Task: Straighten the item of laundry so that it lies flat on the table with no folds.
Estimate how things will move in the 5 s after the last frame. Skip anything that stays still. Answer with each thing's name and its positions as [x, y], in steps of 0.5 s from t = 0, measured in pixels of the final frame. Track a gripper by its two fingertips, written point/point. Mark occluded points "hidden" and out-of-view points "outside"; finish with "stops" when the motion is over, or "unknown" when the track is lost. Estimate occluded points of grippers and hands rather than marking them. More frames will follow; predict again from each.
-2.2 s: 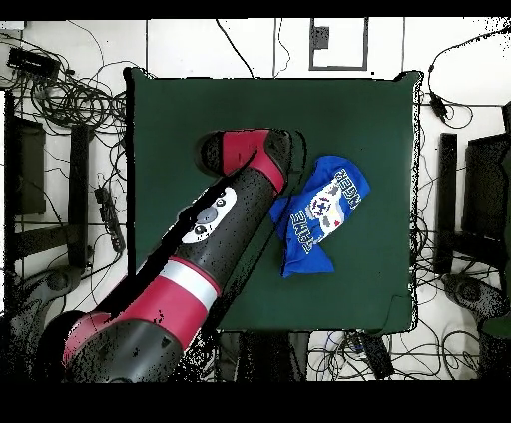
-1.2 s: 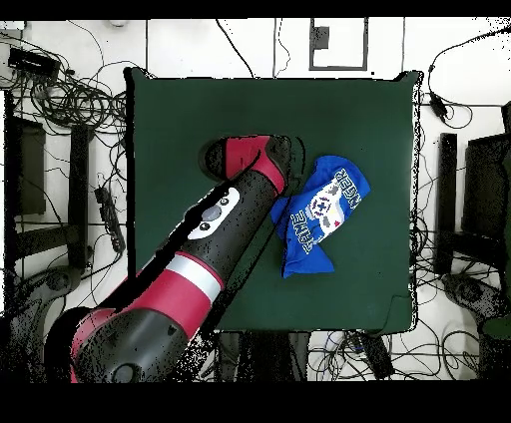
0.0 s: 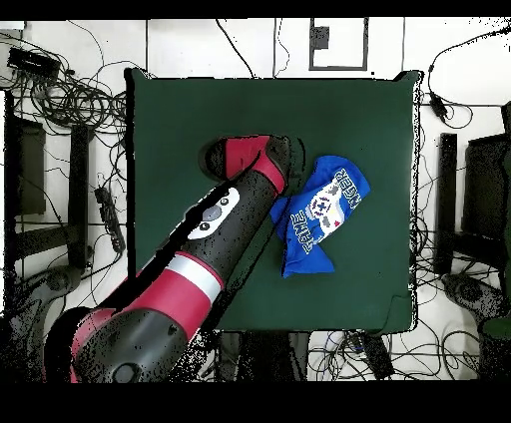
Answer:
gripper: [301, 155]/[304, 170] [301, 154]/[304, 169] [301, 157]/[304, 172] [301, 159]/[304, 174] [300, 166]/[304, 180] [300, 165]/[303, 180] [299, 166]/[302, 180] [299, 171]/[302, 186] [300, 166]/[302, 180] [303, 161]/[305, 176] [303, 161]/[305, 176]

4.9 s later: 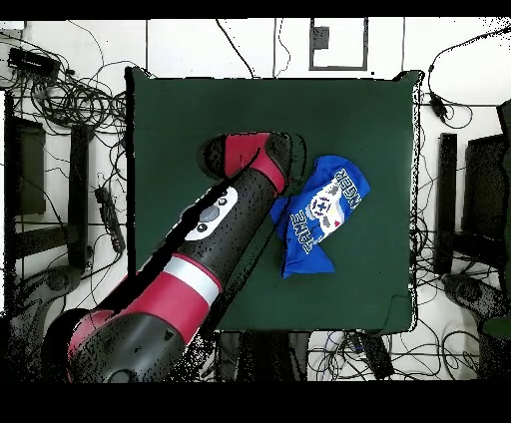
gripper: [303, 161]/[305, 176] [305, 161]/[308, 176] [307, 161]/[310, 176] [306, 160]/[308, 176] [295, 171]/[296, 187] [281, 169]/[282, 186] [270, 169]/[272, 185] [268, 167]/[270, 182] [270, 171]/[273, 187] [273, 185]/[275, 200] [278, 190]/[280, 205]

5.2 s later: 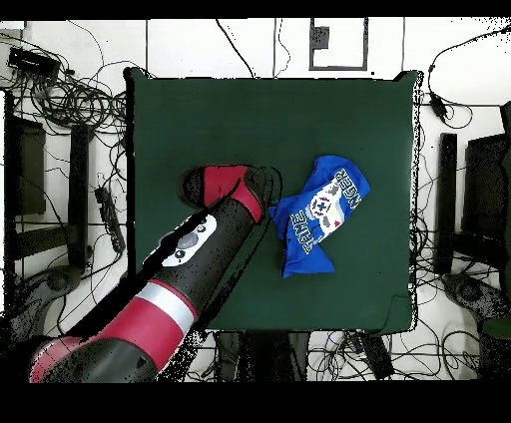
gripper: [278, 184]/[280, 199] [273, 185]/[276, 200] [275, 188]/[277, 203] [279, 192]/[281, 207] [282, 196]/[283, 201] [283, 198]/[283, 198] [282, 198]/[283, 198] [280, 192]/[282, 206] [280, 192]/[282, 206] [280, 197]/[283, 211] [284, 202]/[286, 216]

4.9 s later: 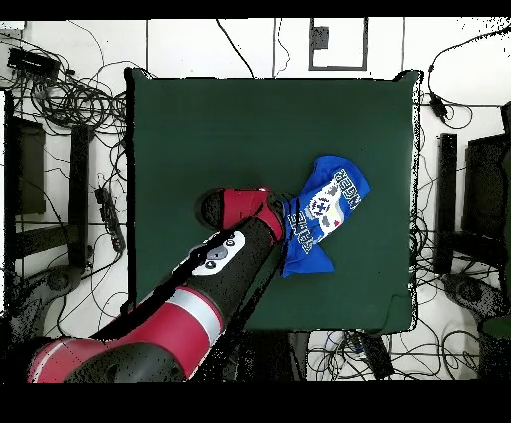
blue printed t-shirt: [319, 215] [319, 215] [319, 215] [318, 215] [318, 215] [317, 214] [316, 213] [313, 211] [310, 210] [307, 208] [300, 206]
gripper: [284, 202]/[286, 216] [286, 201]/[288, 216] [289, 198]/[291, 212] [290, 199]/[290, 199] [290, 198]/[290, 198] [289, 199]/[289, 199] [279, 196]/[279, 196] [270, 188]/[270, 188] [266, 186]/[266, 186] [266, 185]/[266, 185] [254, 182]/[254, 182]

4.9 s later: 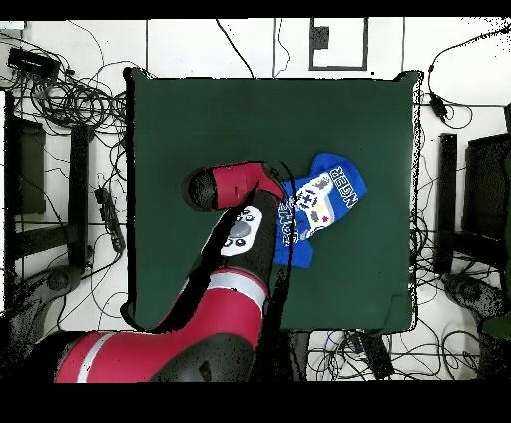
blue printed t-shirt: [303, 207] [290, 202] [285, 200] stops
gripper: [258, 183]/[258, 183] [245, 176]/[245, 176] [242, 169]/[242, 169] stops

